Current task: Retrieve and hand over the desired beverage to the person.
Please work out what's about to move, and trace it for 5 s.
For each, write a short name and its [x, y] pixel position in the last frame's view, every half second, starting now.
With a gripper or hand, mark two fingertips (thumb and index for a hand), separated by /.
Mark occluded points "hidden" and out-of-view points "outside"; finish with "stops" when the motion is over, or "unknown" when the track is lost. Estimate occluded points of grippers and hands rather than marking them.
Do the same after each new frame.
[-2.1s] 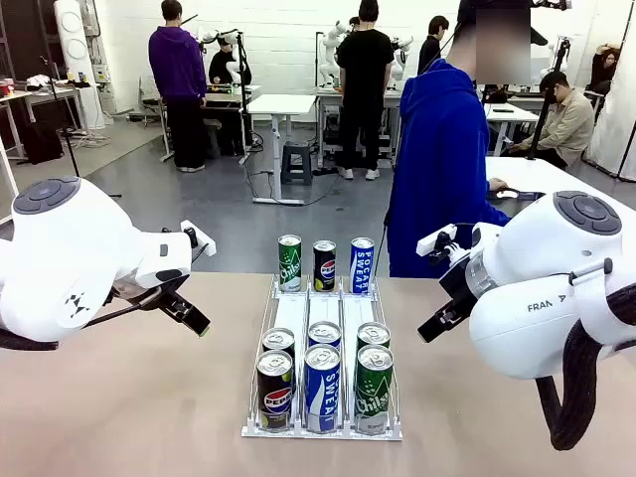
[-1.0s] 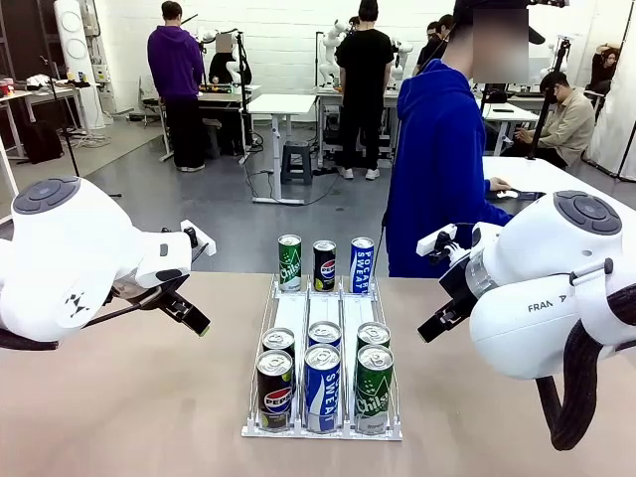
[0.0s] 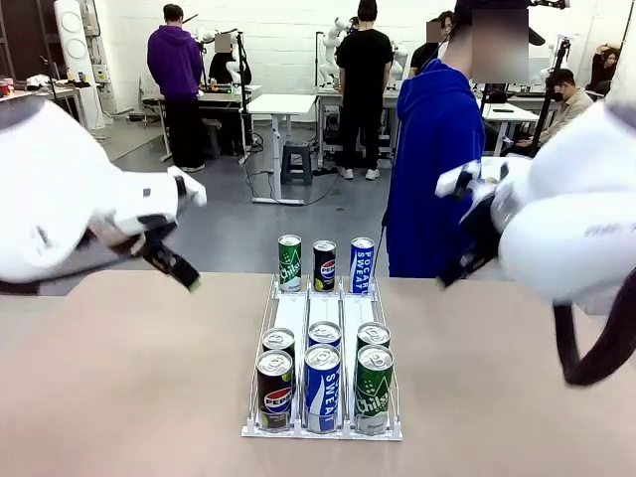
black serving tray: hidden [530, 208] [519, 195] [496, 198] [469, 199] [397, 198] [349, 197] [338, 198] [326, 198] stops
hand on the left: outside [555, 224]/[551, 231] [532, 204]/[537, 212] [482, 202]/[486, 211] [425, 200]/[427, 209] [341, 192]/[338, 200] [289, 189]/[282, 195] [273, 185]/[268, 194] [257, 182]/[254, 192] [251, 183]/[248, 194] [251, 187]/[247, 197]
hand on the right: outside outside outside [491, 171]/[505, 177] [481, 178]/[496, 187] [436, 183]/[447, 195] [412, 194]/[418, 203] [406, 195]/[413, 204] [399, 196]/[408, 205] stops
robot's left gripper: [193, 282]/[161, 259] [165, 199]/[131, 177] [165, 203]/[132, 182] [58, 198]/[53, 191] [13, 179]/[5, 180] stops
robot's right gripper: [480, 257]/[443, 278] [523, 164]/[480, 183] [522, 166]/[480, 185] [614, 195]/[588, 195] outside outside stops

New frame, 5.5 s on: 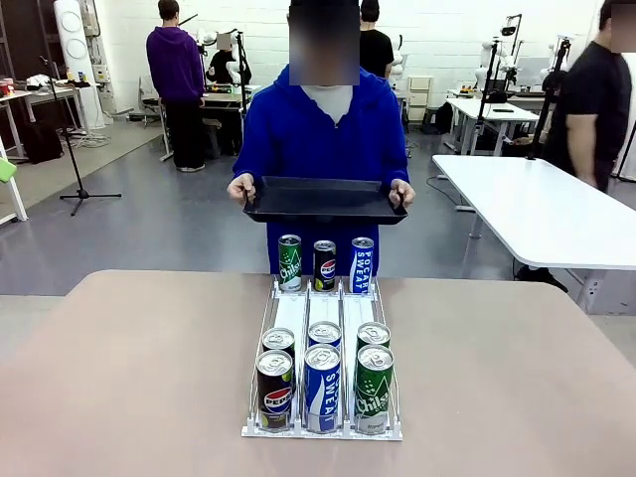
blue Pocari Sweat can: [362, 265] [362, 265] [362, 265] [362, 265] [361, 246] [367, 185] [369, 182] [364, 240] [362, 265] stops
hand on the left: [251, 191]/[245, 201] [265, 185]/[259, 198] [264, 188]/[259, 199] [264, 190]/[258, 200] [263, 192]/[258, 202] [263, 193]/[257, 203] [262, 194]/[257, 204] [262, 195]/[257, 205] [261, 198]/[255, 208] [257, 201]/[251, 210] [254, 201]/[249, 211]
hand on the right: [394, 194]/[401, 204] [405, 190]/[408, 202] [385, 191]/[393, 202] [364, 232]/[377, 240] [358, 229]/[371, 237] [365, 162]/[379, 171] [368, 159]/[381, 169] [363, 223]/[375, 231] [373, 226]/[391, 238] [388, 203]/[397, 219] [392, 198]/[393, 215]

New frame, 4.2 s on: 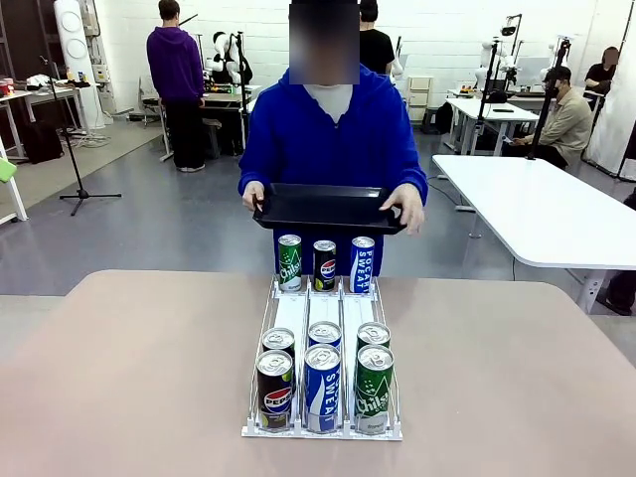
hand on the left: [260, 199]/[254, 209] [254, 202]/[249, 212] [253, 201]/[248, 211] [251, 200]/[246, 211] [260, 193]/[253, 205] [267, 188]/[257, 200] outside outside outside outside outside
hand on the right: [382, 209]/[402, 224] [392, 199]/[394, 216] [392, 198]/[393, 215] [393, 198]/[392, 214] [400, 193]/[398, 209] [406, 190]/[403, 205] [408, 189]/[404, 204] stops
robot's left gripper: [11, 177]/[2, 177] [11, 177]/[2, 177] [11, 177]/[2, 177] [11, 177]/[2, 177] [54, 191]/[37, 188] [229, 250]/[172, 237] [320, 268]/[255, 264] [326, 270]/[263, 267] [326, 269]/[262, 266] [347, 311]/[281, 311] [350, 347]/[285, 347]

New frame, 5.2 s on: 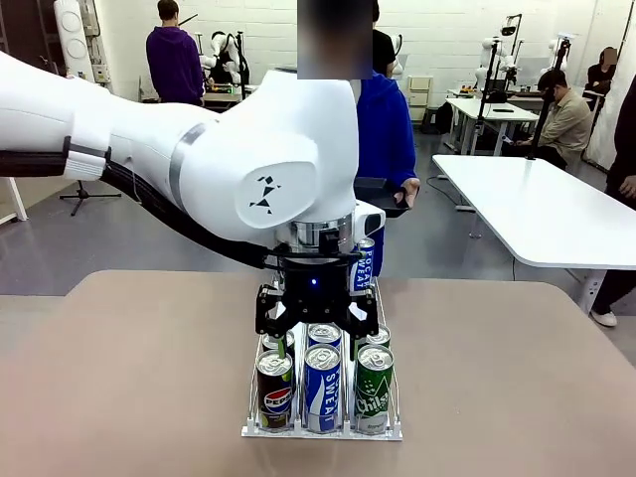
black serving tray: [333, 198] [333, 198] [334, 199] [334, 199] [334, 200] [333, 200] [333, 200] [330, 197] [330, 193] [324, 195] [314, 232]
blue Pocari Sweat can: [322, 389] [322, 389] [322, 389] [322, 389] [322, 389] [322, 374] [321, 356] [311, 234] [310, 198] [315, 193] [314, 192]
blue Pocari Sweat can: [324, 362] [324, 362] [324, 362] [324, 362] [324, 362] [324, 364] [324, 367] [323, 389] stops
hand on the left: outside outside outside outside outside outside outside [265, 179]/[258, 191] [273, 175]/[261, 189] [256, 175]/[242, 195] [240, 202]/[223, 230]
hand on the right: [404, 186]/[400, 201] [405, 186]/[401, 201] [405, 187]/[401, 202] [405, 187]/[401, 203] [405, 188]/[401, 204] [405, 187]/[401, 203] [405, 187]/[401, 203] [396, 176]/[402, 197] [396, 166]/[403, 194] [393, 166]/[405, 194] [401, 203]/[408, 236]
robot's left gripper: [351, 355]/[287, 353] [354, 357]/[293, 353] [355, 359]/[296, 355] [351, 359]/[292, 355] [328, 369]/[318, 368] [323, 369]/[321, 369] [341, 352]/[304, 348] [334, 205]/[288, 205] [331, 156]/[287, 157] stops

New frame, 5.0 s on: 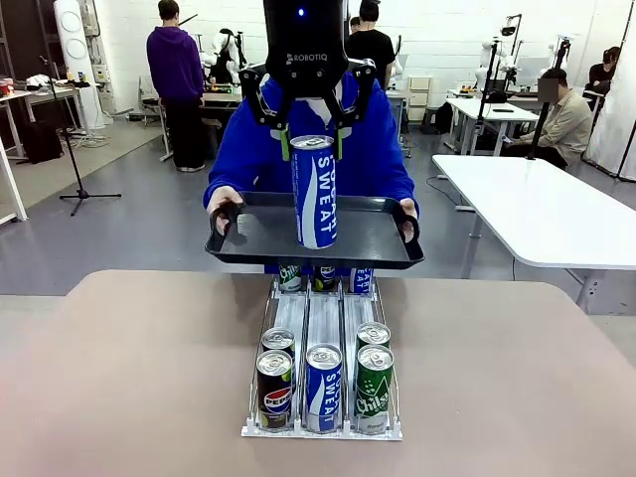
black serving tray: [314, 232] [313, 238] [314, 238] [318, 240] [318, 239] [321, 237] [322, 234] [323, 234] [324, 233] [325, 223] [331, 197]
blue Pocari Sweat can: [314, 192] [314, 192] [314, 192] [291, 188] [258, 192] [258, 195] [257, 203] [259, 209] [261, 211] [264, 200] [275, 175]
hand on the left: [240, 202]/[223, 230] [238, 209]/[220, 238] [240, 207]/[220, 237] [243, 205]/[224, 237] [238, 203]/[225, 234] [238, 202]/[227, 234] [237, 200]/[228, 226] [238, 201]/[230, 225] [241, 200]/[233, 224] [245, 192]/[237, 213] [259, 172]/[250, 192]
hand on the right: [401, 203]/[408, 236] [400, 208]/[407, 242] [403, 208]/[409, 243] [410, 209]/[418, 246] [410, 210]/[419, 246] [412, 211]/[421, 244] [411, 211]/[421, 240] [410, 211]/[421, 240] [409, 210]/[421, 239] [409, 201]/[421, 230] [408, 182]/[423, 211]
robot's left gripper: [335, 156]/[291, 157] [335, 156]/[291, 157] [335, 157]/[292, 158] [302, 156]/[266, 158] [271, 168]/[240, 170] [272, 170]/[240, 173] [273, 180]/[242, 181] [279, 185]/[238, 185] [282, 182]/[236, 182] [282, 167]/[230, 166] [230, 130]/[174, 133]

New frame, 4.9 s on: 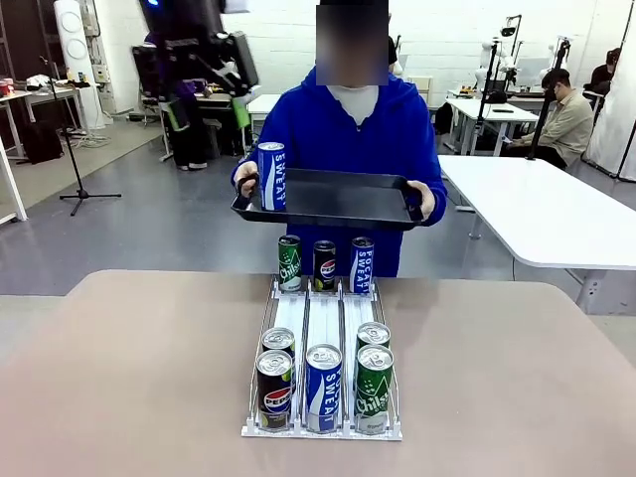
black serving tray: [329, 200] [334, 191] [326, 200] [324, 208] [323, 210] [322, 212] [321, 214] stops
blue Pocari Sweat can: [272, 177] [284, 172] [281, 183] [279, 191] [278, 193] [277, 195] [277, 198] stops
black Pepsi can: [324, 266] [324, 266] [324, 266] [324, 266] [324, 266] [324, 266] [324, 266] [324, 266] [324, 239] [330, 186] [329, 209]
hand on the left: [255, 175]/[246, 194] [271, 168]/[261, 188] [266, 181]/[258, 197] [260, 194]/[256, 206] [259, 197]/[255, 208] [259, 200]/[255, 211] [257, 202]/[253, 213] stops
hand on the right: [408, 183]/[423, 213] [404, 182]/[416, 206] [391, 193]/[400, 209] [387, 199]/[396, 212] [395, 201]/[404, 213] [404, 202]/[411, 215] [360, 224]/[371, 235] [316, 248]/[328, 257] [315, 220]/[327, 230] [321, 160]/[333, 170] [320, 185]/[332, 194]
robot's left gripper: [243, 128]/[188, 130] [202, 164]/[148, 165] [200, 174]/[145, 174] [200, 174]/[146, 174] [191, 167]/[145, 168] [70, 146]/[51, 160] [47, 158]/[33, 172] [50, 164]/[36, 178] stops

